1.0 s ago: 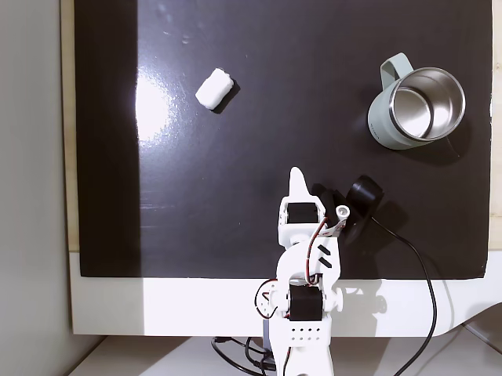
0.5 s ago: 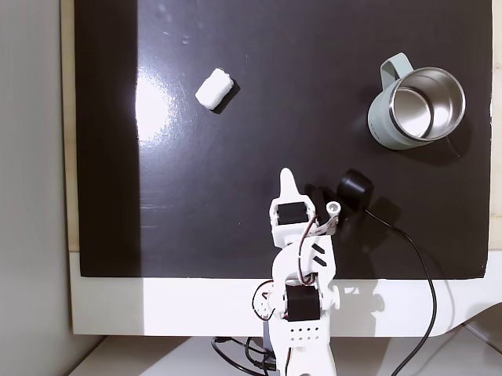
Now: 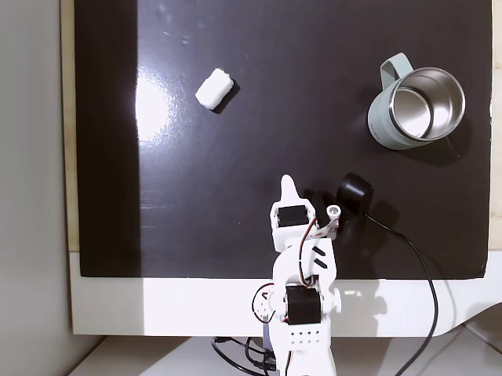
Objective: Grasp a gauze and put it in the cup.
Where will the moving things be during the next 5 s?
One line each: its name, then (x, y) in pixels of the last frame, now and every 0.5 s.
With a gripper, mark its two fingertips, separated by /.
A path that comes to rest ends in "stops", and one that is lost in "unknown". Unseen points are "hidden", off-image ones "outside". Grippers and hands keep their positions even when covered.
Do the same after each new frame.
gripper: (289, 176)/(289, 176) (266, 148)/(266, 148) (247, 127)/(239, 114) (232, 108)/(211, 78) (224, 115)/(204, 88) (224, 114)/(213, 100) (224, 115)/(220, 109) (240, 96)/(237, 88) (388, 97)/(389, 90) (456, 124)/(458, 118) (422, 114)/(422, 108)

